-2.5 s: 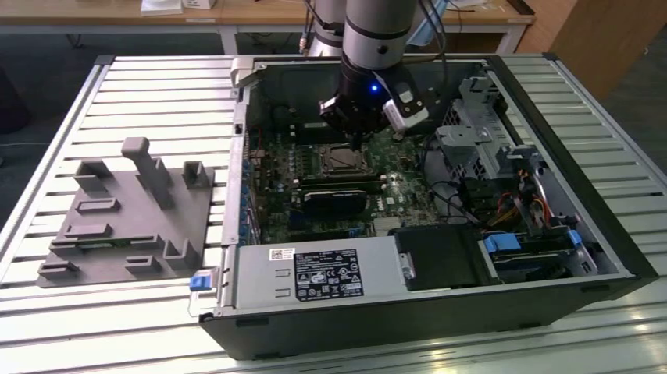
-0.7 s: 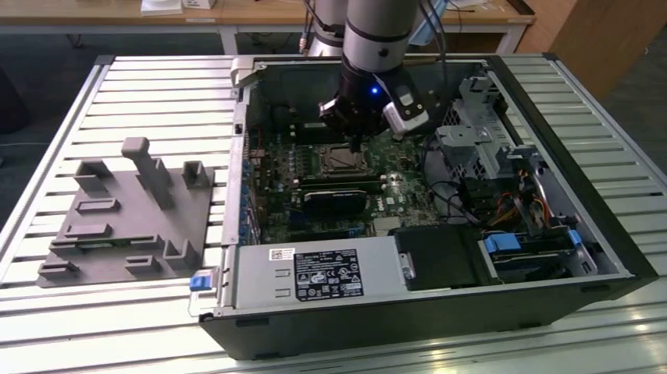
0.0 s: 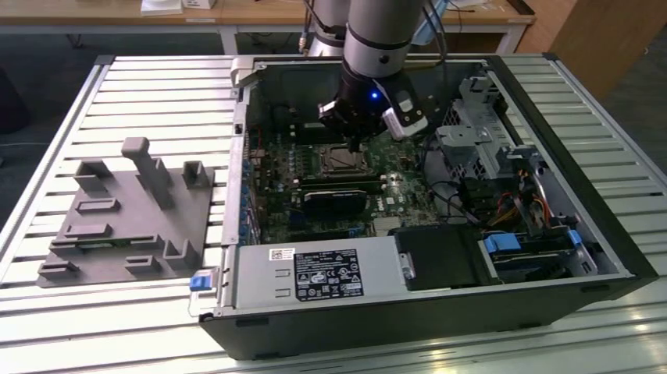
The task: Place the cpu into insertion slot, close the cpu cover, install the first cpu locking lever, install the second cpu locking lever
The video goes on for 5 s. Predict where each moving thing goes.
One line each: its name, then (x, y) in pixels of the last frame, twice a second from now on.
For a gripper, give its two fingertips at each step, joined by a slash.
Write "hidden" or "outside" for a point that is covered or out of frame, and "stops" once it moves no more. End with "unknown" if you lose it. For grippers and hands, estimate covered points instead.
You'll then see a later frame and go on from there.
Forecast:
gripper: (352, 153)/(352, 153) (353, 157)/(352, 157) (352, 159)/(352, 159) (353, 163)/(352, 163) (353, 166)/(353, 166) (350, 168)/(350, 168) (343, 169)/(342, 169) (340, 170)/(340, 170) (339, 172)/(339, 172) (335, 173)/(335, 173) (332, 172)/(332, 172)

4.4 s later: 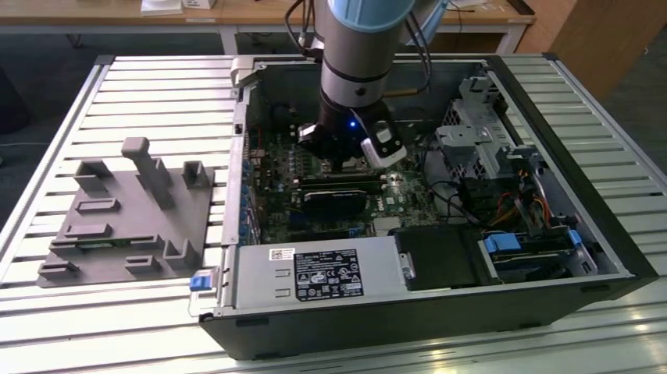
gripper: (336, 173)/(336, 173) (333, 172)/(333, 172) (332, 174)/(331, 174) (331, 175)/(331, 175) (330, 177)/(330, 177) (327, 179)/(327, 179) stops

